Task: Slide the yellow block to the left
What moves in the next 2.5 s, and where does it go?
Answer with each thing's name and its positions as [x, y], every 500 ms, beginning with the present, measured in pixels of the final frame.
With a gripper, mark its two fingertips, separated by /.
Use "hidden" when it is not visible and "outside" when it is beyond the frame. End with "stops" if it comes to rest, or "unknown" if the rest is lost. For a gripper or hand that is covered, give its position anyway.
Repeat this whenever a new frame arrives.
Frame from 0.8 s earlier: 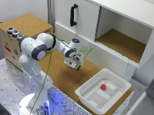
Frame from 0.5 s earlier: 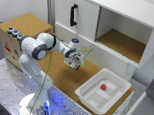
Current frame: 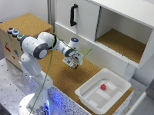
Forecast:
yellow block: [68, 64] [66, 63] [66, 63] [65, 62] [65, 62] [62, 60]
gripper: [74, 63]/[73, 63] [70, 60]/[70, 60] [68, 57]/[68, 57] [70, 61]/[70, 61] [68, 60]/[68, 60] [65, 58]/[65, 58]

